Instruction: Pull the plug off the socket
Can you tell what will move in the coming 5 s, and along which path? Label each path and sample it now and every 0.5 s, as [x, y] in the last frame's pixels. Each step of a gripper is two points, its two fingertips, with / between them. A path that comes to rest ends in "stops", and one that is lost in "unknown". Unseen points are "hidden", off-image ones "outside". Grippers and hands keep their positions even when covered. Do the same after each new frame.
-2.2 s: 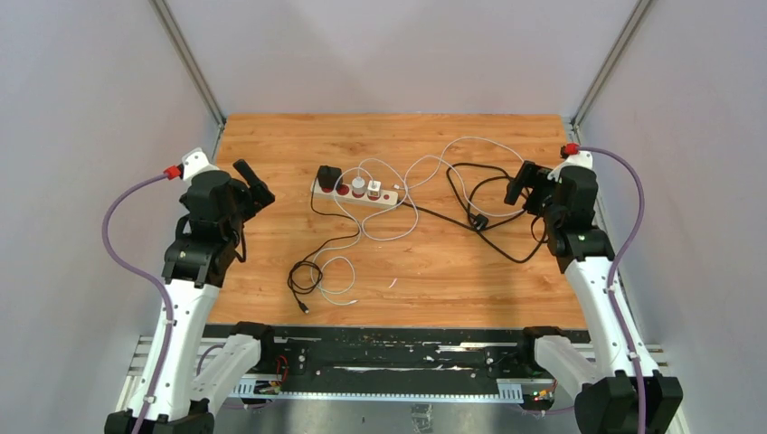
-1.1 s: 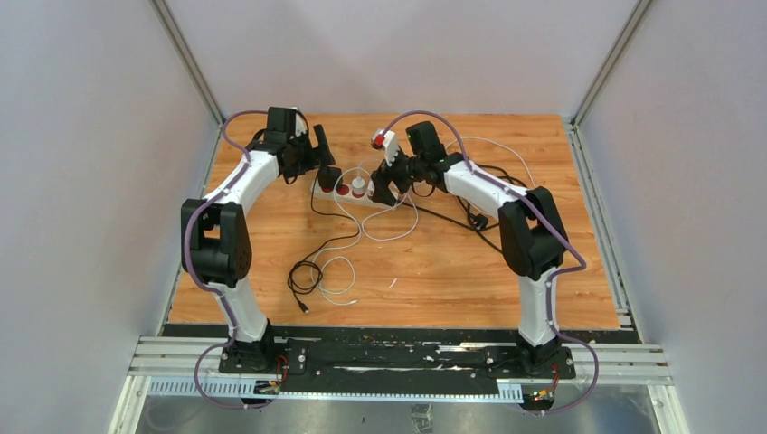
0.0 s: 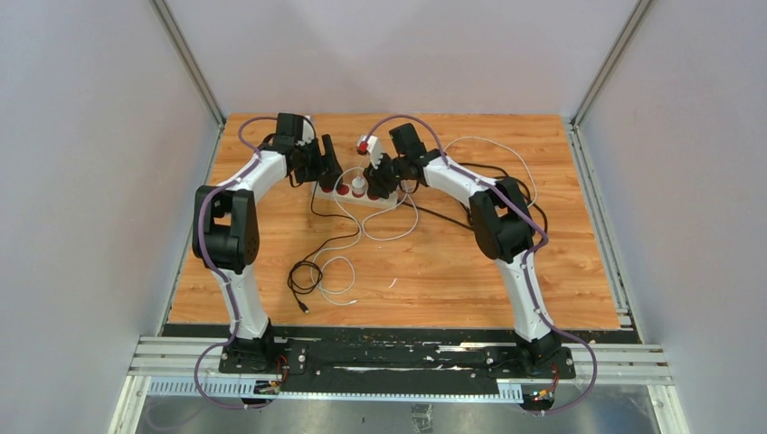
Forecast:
robot's right gripper: [368, 194]/[372, 184] [367, 194]/[370, 186] [367, 195]/[371, 186] [366, 197]/[370, 189] [365, 197]/[371, 190] [364, 201]/[370, 191] [363, 202]/[370, 195] stops

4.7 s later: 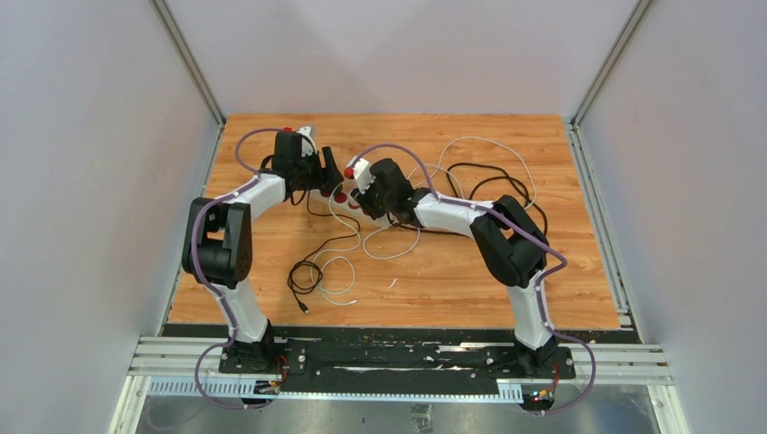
square white charger plug: hidden hidden hidden hidden hidden hidden [558, 50] [536, 53] [506, 123] [507, 156] [514, 161]
robot's right gripper: [365, 206]/[372, 197] [366, 207]/[373, 199] [371, 203]/[376, 193] [419, 155]/[429, 147] [546, 90]/[562, 90] [584, 68]/[598, 71] [565, 59]/[576, 62] [529, 34]/[540, 35] [499, 122]/[509, 124] [496, 154]/[513, 158] [511, 130]/[543, 134]

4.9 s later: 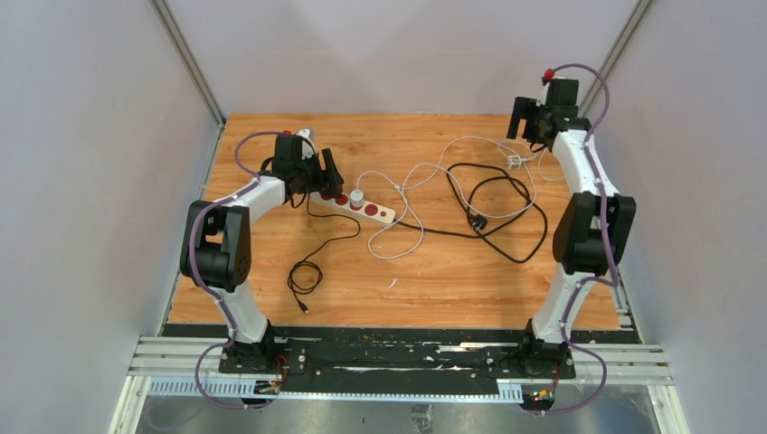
robot's right gripper: [509, 133]/[541, 138] [395, 188]/[417, 169] [353, 214]/[371, 193] [347, 209]/[362, 193] [349, 202]/[356, 195] [348, 203]/[355, 195] [347, 203]/[353, 193] [348, 202]/[354, 192] [352, 195]/[359, 186] [390, 116]/[400, 106] [487, 75]/[501, 70]

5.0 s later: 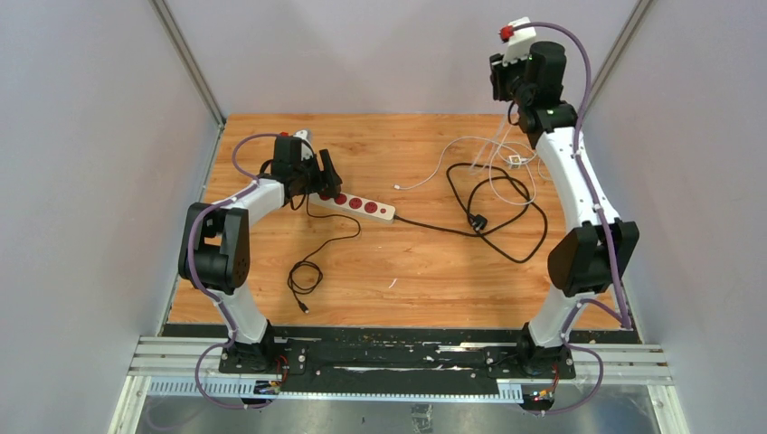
robot's left gripper: [317, 187]/[339, 182] [317, 187]/[339, 182] [316, 189]/[339, 183] [298, 203]/[328, 194] [271, 193]/[304, 181] [244, 228]/[276, 208] [251, 225]/[281, 205] [271, 220]/[292, 201] [298, 215]/[313, 202] [308, 211]/[315, 204] [315, 207]/[319, 203]
robot's right gripper: [493, 77]/[506, 72] [510, 123]/[522, 123] [502, 145]/[523, 147] [500, 131]/[530, 131] [370, 179]/[385, 157] [323, 195]/[331, 171] [320, 195]/[323, 188] [326, 203]/[329, 195] [328, 206]/[331, 197] stops

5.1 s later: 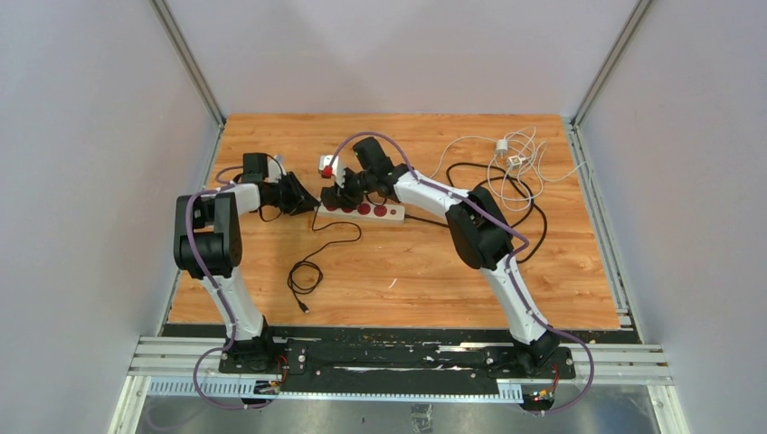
white power strip with red sockets: [362, 210] [360, 218] [362, 220] [362, 217] [362, 218] [355, 225] stops

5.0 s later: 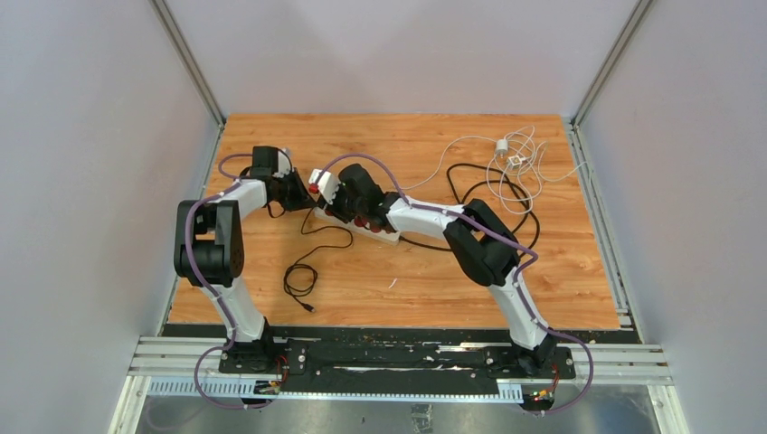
black power adapter plug: [333, 206] [335, 204] [338, 199] [339, 199] [340, 194] [380, 139] [485, 42] [564, 15] [537, 110] [538, 155] [537, 166]
robot's left gripper: [317, 206]/[317, 205] [317, 207]/[318, 206] [319, 208]/[320, 208] [321, 209]/[322, 209] [320, 211]/[324, 209] [296, 199]/[324, 187] [249, 182]/[283, 167] [251, 192]/[284, 176] [261, 207]/[293, 193] [266, 219]/[298, 205] [267, 220]/[298, 206]
robot's right gripper: [330, 212]/[334, 203] [332, 211]/[336, 202] [336, 209]/[341, 203] [339, 211]/[343, 202] [339, 204]/[343, 195] [370, 154]/[376, 148] [478, 39]/[484, 37] [559, 11]/[565, 15] [528, 115]/[537, 117] [535, 162]/[546, 162] [530, 160]/[556, 159]

